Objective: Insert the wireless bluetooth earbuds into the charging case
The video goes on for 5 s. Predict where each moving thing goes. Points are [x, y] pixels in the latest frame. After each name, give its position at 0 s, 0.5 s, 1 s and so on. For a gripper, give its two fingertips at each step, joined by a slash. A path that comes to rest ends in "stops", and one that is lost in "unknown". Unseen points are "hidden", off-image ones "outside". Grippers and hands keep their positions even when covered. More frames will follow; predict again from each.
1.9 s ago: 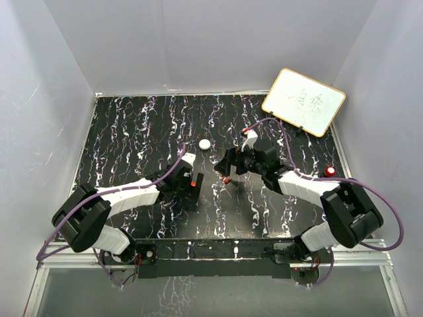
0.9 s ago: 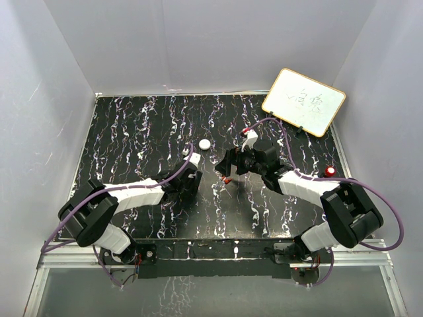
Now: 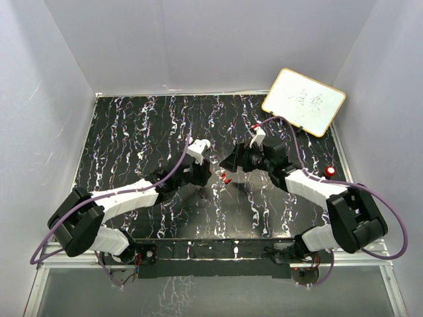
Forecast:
red charging case: hidden [221, 165] [224, 163] [225, 162] [226, 162] [228, 161] [232, 159] [235, 157] stops
robot's left gripper: [201, 169]/[210, 173] [216, 165]/[225, 171] [220, 163]/[228, 169] [222, 163]/[230, 170] [222, 163]/[230, 170] [216, 159]/[229, 170] [193, 150]/[213, 156] [199, 150]/[219, 151] [206, 150]/[224, 151] [212, 152]/[229, 154] [212, 155]/[230, 157]
robot's right gripper: [220, 164]/[233, 163] [224, 163]/[231, 164] [225, 163]/[229, 164] [225, 164]/[228, 165] [225, 164]/[227, 165] [229, 160]/[231, 160] [236, 159]/[238, 160] [238, 157]/[239, 157] stops

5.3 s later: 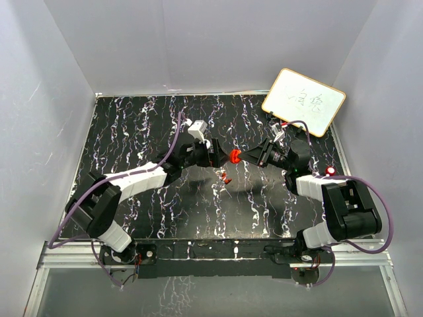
red charging case: [235, 156] [235, 156] [240, 157] [247, 156] [252, 155] stops
robot's left gripper: [212, 156]/[230, 158] [213, 156]/[231, 158] [202, 158]/[221, 159] [205, 171]/[225, 177] [206, 173]/[224, 179] [206, 172]/[222, 178] [211, 170]/[224, 175] [213, 171]/[224, 176] [217, 171]/[226, 174] stops
robot's right gripper: [237, 155]/[238, 156] [237, 155]/[238, 156] [240, 155]/[240, 156] [250, 154]/[251, 155] [254, 153]/[255, 154] stops

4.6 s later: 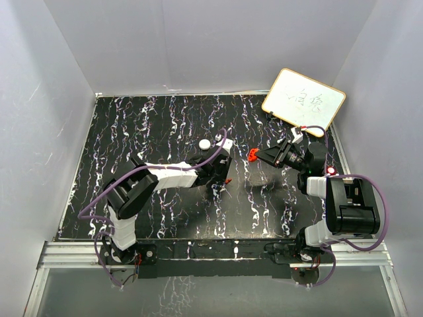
red charging case: [252, 155] [252, 155] [252, 153] [250, 150] [248, 147] [246, 144] [245, 141] [243, 137] [241, 134] [239, 131] [238, 128]
robot's left gripper: [219, 171]/[225, 174] [220, 172]/[225, 174] [222, 172]/[224, 173] [220, 162]/[222, 163] [217, 144]/[219, 145] [220, 141]/[222, 141] [226, 145]/[227, 146] [232, 135]/[233, 136] [234, 124]/[235, 125] [235, 119]/[236, 120] [233, 113]/[234, 114]
robot's right gripper: [255, 153]/[256, 154] [255, 153]/[256, 154] [255, 153]/[256, 154] [254, 154]/[255, 155] [250, 155]/[251, 156] [247, 158]/[247, 160] [243, 157]/[242, 160] [241, 147]/[240, 150] [242, 134]/[241, 137] [242, 129]/[241, 132] [242, 124]/[240, 127]

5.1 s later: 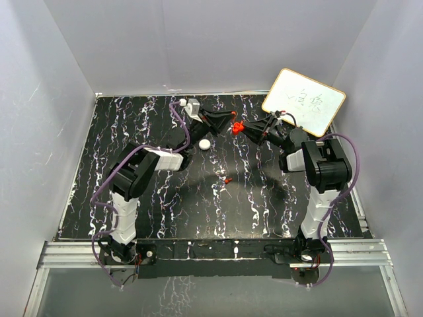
red charging case: [237, 127] [237, 126] [237, 124] [237, 123] [237, 121] [237, 120] [237, 118] [236, 117] [236, 115] stops
red earbud: [233, 114] [233, 112] [234, 111] [234, 110] [234, 109] [234, 108] [234, 107] [234, 106] stops
robot's left gripper: [233, 112]/[234, 113] [231, 110]/[232, 111] [232, 107]/[233, 108] [233, 105]/[234, 106] [231, 100]/[232, 101] stops
robot's right gripper: [242, 124]/[240, 127] [241, 121]/[240, 124] [241, 118]/[239, 121] [241, 113]/[239, 116] [240, 112]/[239, 115] [240, 110]/[238, 113] stops

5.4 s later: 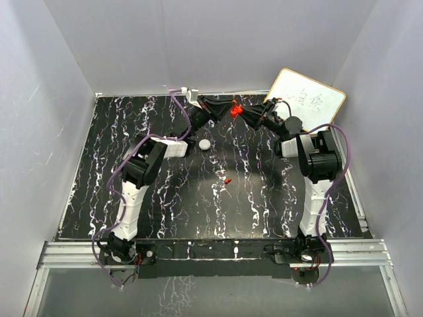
red charging case: [236, 111] [238, 111] [240, 112] [242, 112] [244, 112] [246, 112] [248, 113] [250, 113] [252, 113] stops
red earbud: [235, 102] [234, 103] [233, 104] [232, 105] [231, 106] [230, 107] [230, 108] [229, 109] stops
robot's left gripper: [233, 101]/[234, 102] [233, 102]/[234, 102] [233, 102]/[234, 103] [232, 103]/[233, 104] [229, 102]/[231, 104] [228, 102]/[231, 104] [211, 100]/[215, 102] [215, 100]/[221, 101] [219, 107]/[226, 110] [219, 115]/[227, 119] [220, 113]/[229, 120]
robot's right gripper: [240, 108]/[238, 111] [240, 108]/[238, 111] [240, 107]/[239, 110] [240, 108]/[238, 111] [240, 106]/[238, 109] [240, 106]/[238, 109] [242, 109]/[241, 112] [247, 113]/[246, 116] [255, 111]/[254, 112] [257, 113]/[256, 115] [258, 114]/[257, 116]

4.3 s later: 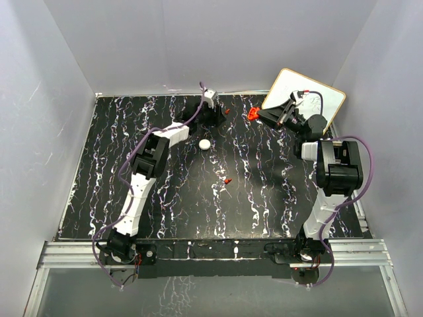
robot's left gripper: [218, 116]/[226, 120] [218, 114]/[228, 119] [222, 112]/[230, 119] [224, 112]/[229, 116] [225, 112]/[227, 114] [225, 112]/[227, 113] [221, 117]/[223, 118] [217, 110]/[225, 117] [214, 107]/[225, 115] [217, 105]/[226, 112] [221, 107]/[228, 113]

